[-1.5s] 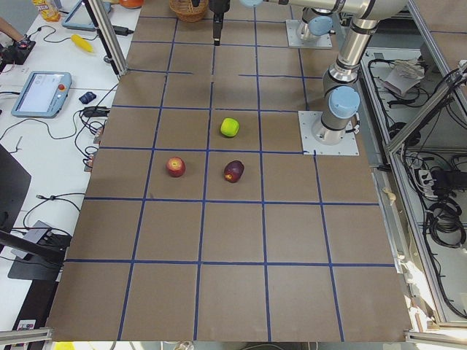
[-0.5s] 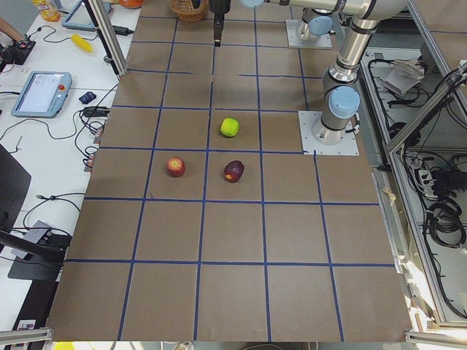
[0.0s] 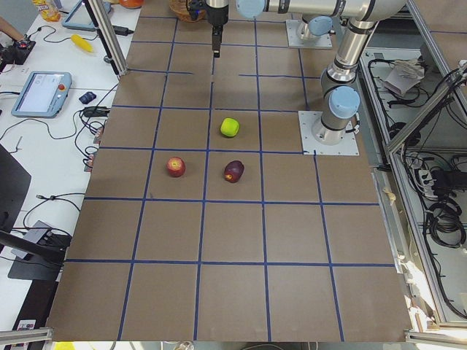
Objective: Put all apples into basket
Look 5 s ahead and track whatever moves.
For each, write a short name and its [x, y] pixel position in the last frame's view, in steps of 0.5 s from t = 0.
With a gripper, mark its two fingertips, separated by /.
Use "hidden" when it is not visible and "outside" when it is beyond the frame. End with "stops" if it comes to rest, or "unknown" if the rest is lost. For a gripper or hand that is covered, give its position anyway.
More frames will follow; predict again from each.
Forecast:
green apple: [230, 128] [230, 128] [230, 128] [230, 127] [231, 126] [222, 109] [214, 93] [214, 82] [214, 71] stops
robot's left gripper: [217, 73]/[220, 59] [216, 117]/[223, 103] [221, 133]/[228, 119] [224, 135]/[231, 120] [230, 134]/[236, 120] [224, 125]/[226, 111] [214, 98]/[212, 85] [215, 78]/[210, 66] [218, 76]/[214, 65] [217, 74]/[213, 62] [214, 74]/[209, 61]

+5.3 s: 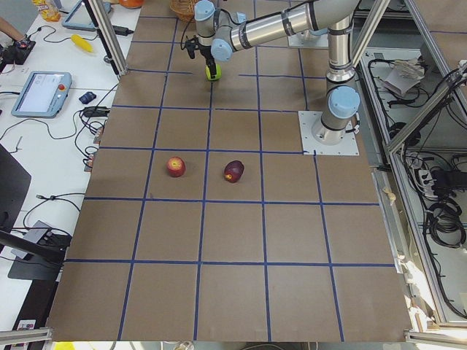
green apple: [213, 72] [213, 72] [213, 72] [213, 72] [213, 72] [208, 56] [200, 30] [192, 3] hidden hidden hidden
dark red apple: [233, 171] [233, 171] [233, 171] [233, 171] [233, 171] [229, 157] [221, 135] [213, 113] [213, 96] [213, 79] [213, 70]
robot's left gripper: [213, 82]/[210, 69] [214, 105]/[215, 92] [218, 143]/[223, 127] [224, 168]/[231, 151] [228, 175]/[238, 160] [229, 177]/[239, 163] [219, 166]/[226, 152] [211, 121]/[213, 108] [210, 88]/[206, 76] [212, 75]/[206, 64] [217, 76]/[211, 66]
robot's right gripper: [224, 4]/outside [221, 23]/[220, 13] [215, 47]/[213, 37] [212, 70]/[210, 59] [213, 78]/[212, 67] [214, 78]/[213, 68] [205, 58]/[205, 48] [189, 4]/outside outside outside outside

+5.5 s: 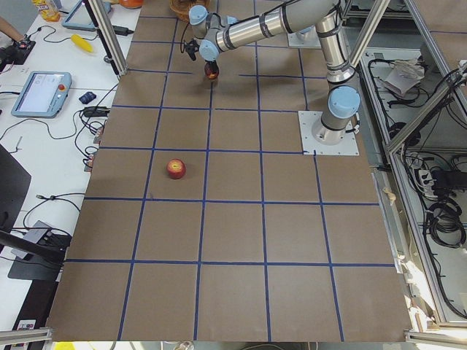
red and yellow apple: [176, 169] [176, 169] [176, 169] [176, 170] [176, 170] [176, 170] [176, 170] [176, 167] [179, 153] [181, 139] [193, 114]
robot's left gripper: [215, 73]/[208, 62] [207, 73]/[201, 61] [194, 88]/[192, 74] [180, 121]/[183, 105] [173, 159]/[181, 141] [174, 176]/[182, 158] [175, 179]/[182, 161] [173, 176]/[179, 158] [174, 165]/[179, 151] [184, 134]/[184, 119] [199, 103]/[197, 90]
robot's right gripper: outside outside [189, 10]/outside [200, 39]/[200, 29] [209, 58]/[209, 48] [210, 68]/[210, 57] [210, 70]/[210, 60] [211, 73]/[211, 62] [212, 74]/[211, 64] [203, 63]/[204, 55] [186, 16]/[187, 8]

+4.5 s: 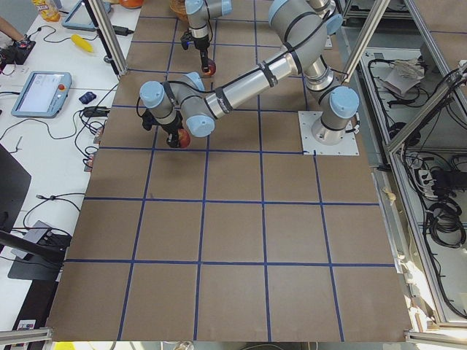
red and yellow apple: [181, 139] [193, 114] [204, 89] [213, 71] [215, 72] [215, 72] [215, 72] [215, 72] [215, 72] [215, 72] [213, 67]
robot's left gripper: [184, 134]/[185, 119] [199, 103]/[197, 90] [211, 78]/[206, 67] [219, 75]/[212, 65] [214, 73]/[207, 61] [212, 70]/[208, 56] [218, 60]/[216, 46] [216, 58]/[213, 44] [215, 56]/[213, 42] [214, 56]/[215, 41] [209, 53]/[211, 39]
robot's right gripper: [202, 63]/[203, 54] [186, 16]/[187, 7] outside outside [194, 1]/outside outside outside [200, 27]/[203, 17] [212, 57]/[215, 45] [214, 70]/[217, 58] [214, 76]/[217, 64]

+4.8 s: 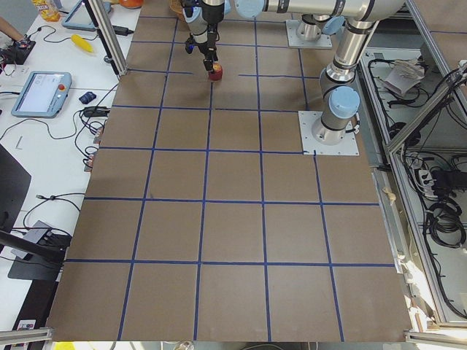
red and yellow apple: [215, 72] [210, 60] [204, 48] [200, 39] hidden hidden hidden hidden hidden hidden hidden
robot's right gripper: [214, 74]/[217, 62] [214, 77]/[217, 67] [207, 68]/[210, 59] [194, 26]/[198, 18] outside outside outside outside outside outside outside

